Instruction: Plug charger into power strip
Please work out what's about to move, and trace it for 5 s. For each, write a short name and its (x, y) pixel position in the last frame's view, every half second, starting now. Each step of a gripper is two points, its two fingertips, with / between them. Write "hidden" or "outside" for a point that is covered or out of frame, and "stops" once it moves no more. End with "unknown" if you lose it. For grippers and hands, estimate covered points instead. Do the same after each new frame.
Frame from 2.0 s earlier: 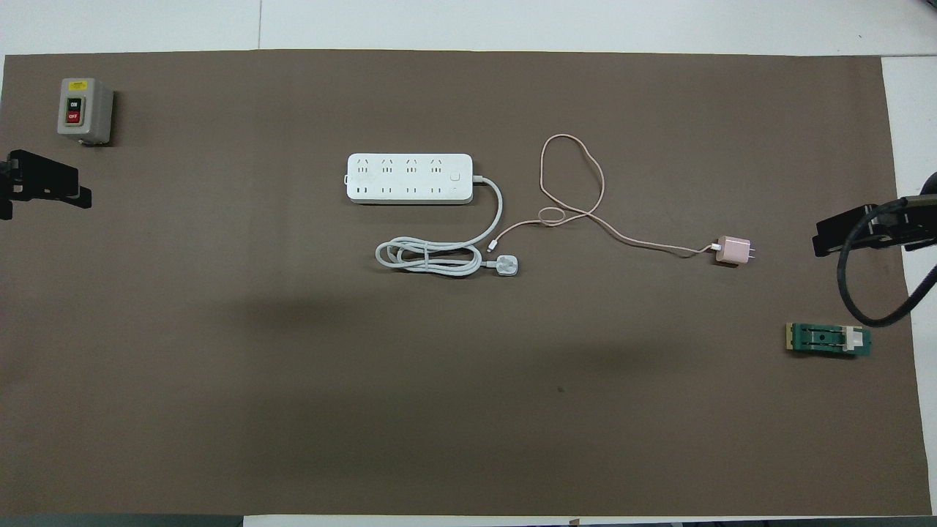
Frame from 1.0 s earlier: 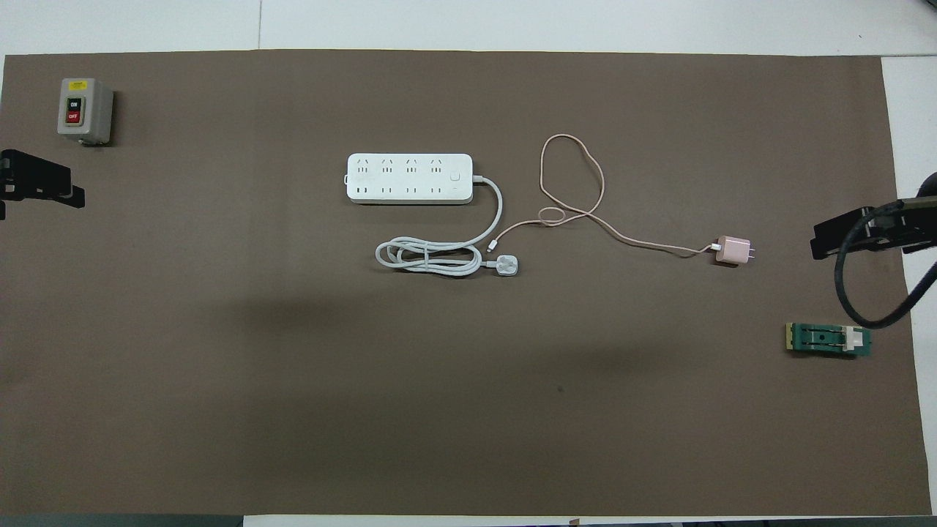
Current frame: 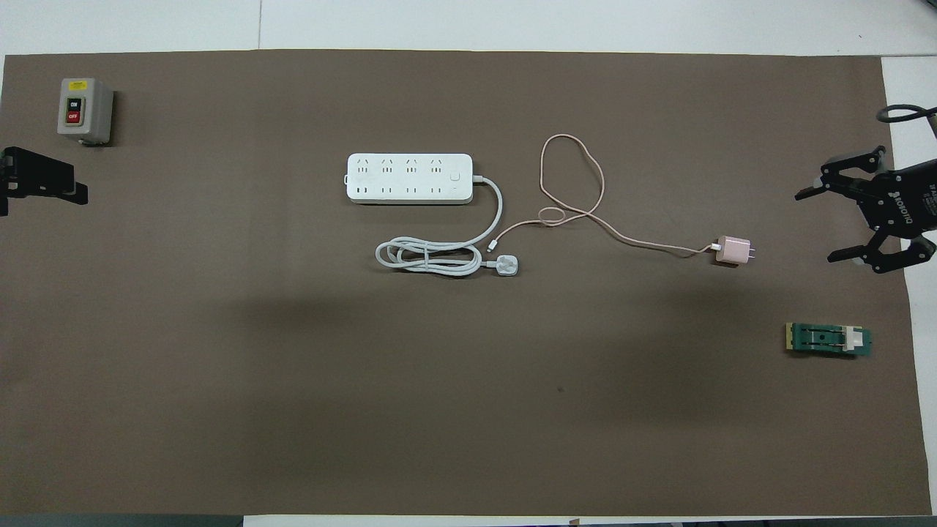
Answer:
pink charger: (733, 250) (733, 250) (733, 250) (733, 250) (733, 250) (733, 251) (729, 256) (717, 253) (686, 215) (615, 195) (513, 193)
robot's left gripper: (78, 195)/(3, 207) (84, 196)/(8, 206) (85, 196)/(10, 207) (101, 198)/(26, 207) (124, 197)/(61, 211) (132, 188)/(89, 207) (148, 180)/(120, 200) (154, 161)/(150, 191) (163, 147)/(176, 177) (180, 157)/(202, 170) (242, 185)/(265, 184)
robot's right gripper: (834, 255)/(801, 198) (789, 267)/(774, 209) (770, 274)/(758, 220) (752, 274)/(741, 223) (743, 279)/(734, 229) (736, 277)/(730, 234) (731, 270)/(727, 244) (719, 267)/(715, 241) (691, 232)/(683, 204) (623, 213)/(616, 181) (524, 213)/(519, 178)

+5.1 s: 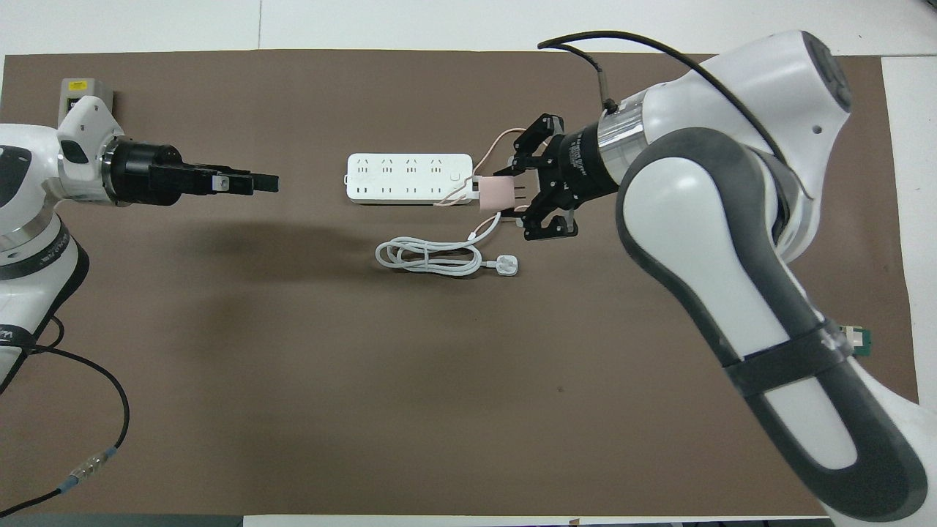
pink charger: (496, 193) (423, 208) (416, 210) (409, 213) (407, 214) (401, 213) (341, 207) (234, 196) (183, 175) (244, 136) (290, 141)
robot's left gripper: (250, 185)/(274, 183) (310, 190)/(332, 197) (360, 208)/(373, 216) (393, 206)/(400, 215) (407, 210)/(410, 215) (407, 211)/(409, 215) (347, 206)/(349, 208) (214, 201)/(214, 200) (187, 177)/(180, 173) (249, 144)/(237, 131) (302, 157)/(292, 140)
robot's right gripper: (507, 214)/(502, 178) (429, 229)/(427, 193) (415, 234)/(413, 197) (414, 235)/(412, 199) (414, 235)/(412, 199) (413, 235)/(411, 198) (435, 236)/(437, 168) (543, 199)/(539, 127) (642, 196)/(613, 127) (732, 202)/(675, 156) (831, 196)/(753, 188)

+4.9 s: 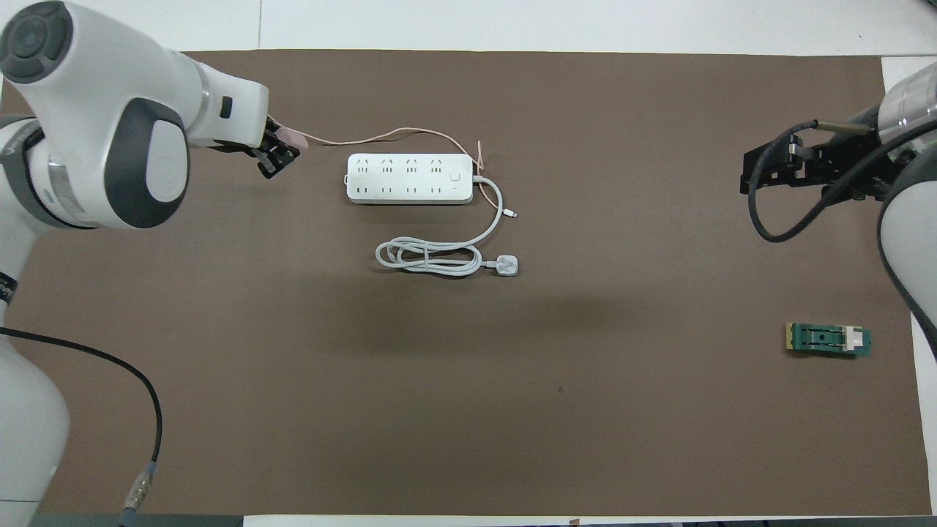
robot's left gripper: (293, 153)/(283, 137) (323, 167)/(316, 149) (330, 166)/(324, 148) (350, 180)/(345, 162) (354, 187)/(350, 170) (352, 188)/(348, 171) (356, 190)/(352, 173) (356, 194)/(352, 177) (356, 198)/(351, 181) (354, 195)/(350, 178) (352, 191)/(349, 174)
robot's right gripper: (824, 195)/(747, 183) (892, 222)/(809, 230) (898, 254)/(814, 262) (899, 256)/(815, 264) (904, 257)/(820, 263) stops

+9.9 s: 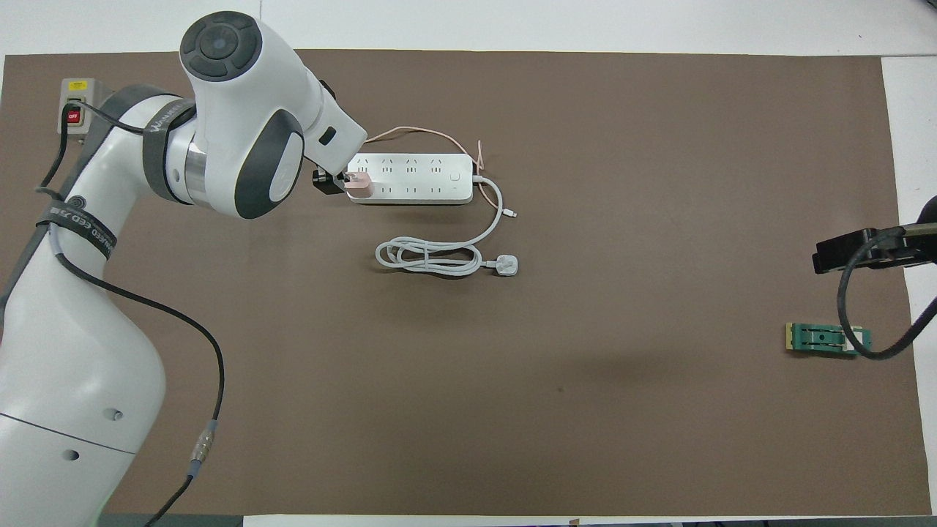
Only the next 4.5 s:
robot's left gripper: (342, 176)/(337, 126) (340, 185)/(316, 130) (297, 194)/(250, 144) (249, 183)/(178, 170) (173, 173)/(96, 183) (134, 200)/(52, 212) (100, 227)/(12, 242) (102, 235)/(17, 250) (101, 235)/(16, 246) (97, 231)/(12, 241)

